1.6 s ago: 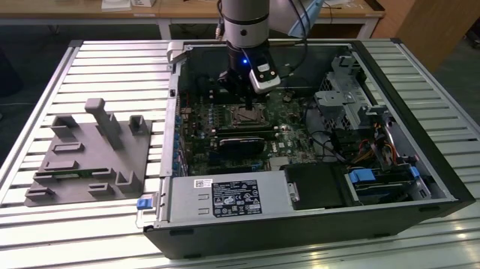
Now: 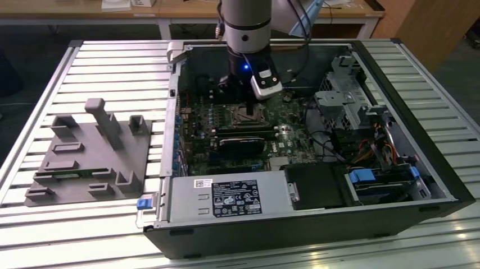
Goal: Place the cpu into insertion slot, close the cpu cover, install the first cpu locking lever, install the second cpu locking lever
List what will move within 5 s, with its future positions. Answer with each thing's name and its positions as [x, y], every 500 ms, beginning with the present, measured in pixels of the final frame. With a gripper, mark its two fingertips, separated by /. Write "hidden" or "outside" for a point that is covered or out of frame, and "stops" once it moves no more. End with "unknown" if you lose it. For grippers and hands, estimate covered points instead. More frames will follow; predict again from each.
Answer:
gripper: [252, 117]/[251, 117] [252, 119]/[252, 119] [252, 121]/[252, 121] [252, 122]/[252, 122] [251, 123]/[251, 123] [250, 125]/[250, 124] [250, 125]/[250, 125] [249, 125]/[249, 125] stops

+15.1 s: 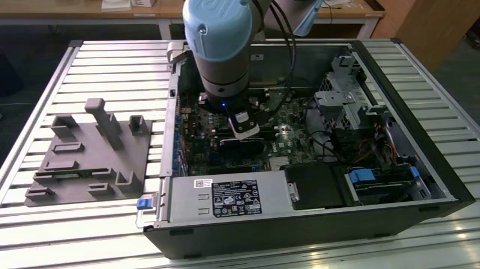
gripper: [233, 123]/[233, 123] [233, 122]/[233, 122] [234, 124]/[233, 124] [236, 124]/[235, 124] [238, 123]/[238, 123] [240, 122]/[239, 122] [241, 121]/[241, 121] [244, 121]/[244, 120] [247, 121]/[247, 121] stops

